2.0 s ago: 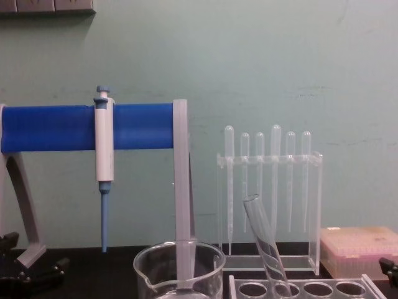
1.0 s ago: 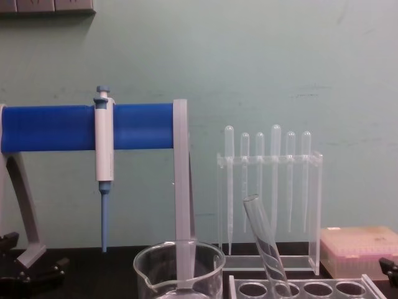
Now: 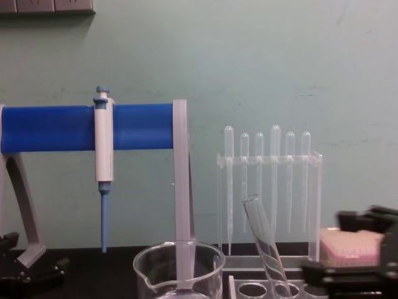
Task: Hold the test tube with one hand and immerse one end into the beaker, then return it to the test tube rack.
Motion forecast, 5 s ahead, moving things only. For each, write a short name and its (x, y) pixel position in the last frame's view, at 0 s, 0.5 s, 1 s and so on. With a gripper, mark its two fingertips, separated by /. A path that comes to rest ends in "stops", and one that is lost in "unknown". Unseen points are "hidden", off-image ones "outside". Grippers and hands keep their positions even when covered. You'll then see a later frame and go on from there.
glass test tube: (275, 272) (275, 272) (275, 272) (275, 272) (275, 272) (283, 239) (290, 206) (297, 174) stops
robot's right gripper: (315, 273)/(347, 222) (241, 265)/(275, 218) (237, 260)/(273, 219) (234, 256)/(265, 224) (243, 232)/(258, 220) (268, 179)/(278, 175) (285, 110)/(296, 109) stops

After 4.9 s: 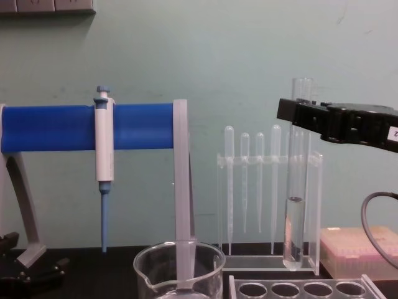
glass test tube: (297, 174) (297, 174) (297, 174) (297, 174) (297, 174) (293, 171) (289, 168) (285, 165) (213, 173) (181, 214) (182, 255)
robot's right gripper: (285, 111)/(296, 110) (285, 111)/(296, 110) (285, 111)/(296, 110) (285, 111)/(296, 110) (285, 111)/(296, 110) (285, 111)/(296, 110) (285, 111)/(296, 110) (271, 100)/(282, 99) (185, 89)/(197, 88) (160, 162)/(172, 158) (164, 198)/(175, 193)

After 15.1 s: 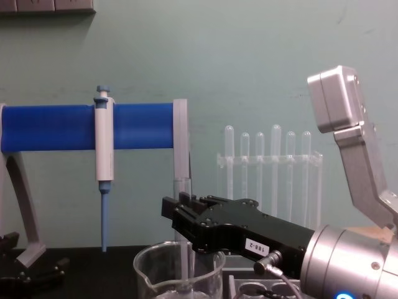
glass test tube: (183, 267) (183, 267) (183, 267) (183, 267) (183, 267) (183, 267) (186, 201) (229, 135) (281, 157) (282, 199) (282, 241)
robot's right gripper: (168, 207)/(180, 202) (168, 207)/(180, 202) (168, 207)/(180, 202) (168, 207)/(180, 202) (168, 207)/(180, 202) (168, 207)/(180, 202) (163, 146)/(175, 143) (210, 47)/(223, 45) (269, 122)/(281, 118) (260, 161)/(272, 156) (258, 204)/(269, 197)

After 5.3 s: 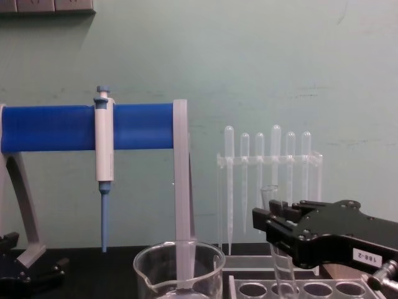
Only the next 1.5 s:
robot's right gripper: (259, 219)/(271, 212) (283, 231)/(316, 211) outside outside

